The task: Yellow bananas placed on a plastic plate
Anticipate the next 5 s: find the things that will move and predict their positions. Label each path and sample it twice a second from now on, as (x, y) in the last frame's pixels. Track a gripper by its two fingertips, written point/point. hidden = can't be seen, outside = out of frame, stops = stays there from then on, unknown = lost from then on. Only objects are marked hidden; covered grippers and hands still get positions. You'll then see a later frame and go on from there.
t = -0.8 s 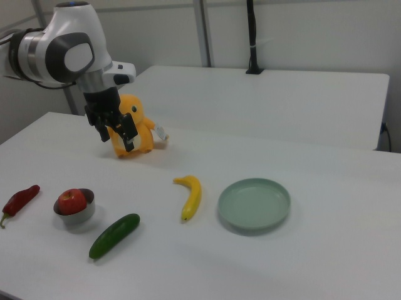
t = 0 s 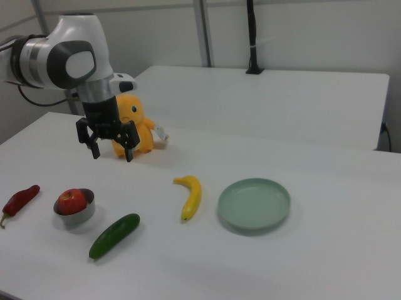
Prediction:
yellow banana: (194, 196) (194, 196) (194, 196) (194, 196) (195, 196) (196, 196) (205, 190) (223, 178) (236, 181) (247, 191) (257, 201)
gripper: (129, 160)/(98, 158) (136, 158)/(107, 156) (174, 168)/(145, 168) (200, 188)/(172, 188) (209, 201)/(184, 202) (202, 204)/(193, 204) (205, 187)/(197, 187) (224, 182)/(215, 182) (250, 195)/(241, 193) (259, 207)/(241, 203) (258, 195)/(232, 190)

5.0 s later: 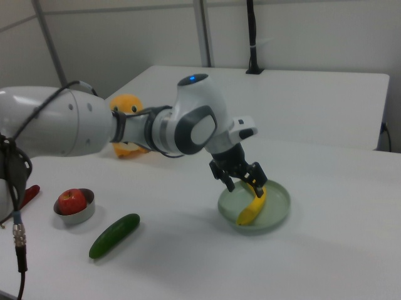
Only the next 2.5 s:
gripper: (260, 196)/(233, 191) (211, 156)/(186, 149) (156, 141)/(132, 134) (132, 147)/(108, 139) (127, 161)/(102, 156) (130, 161)/(104, 157)

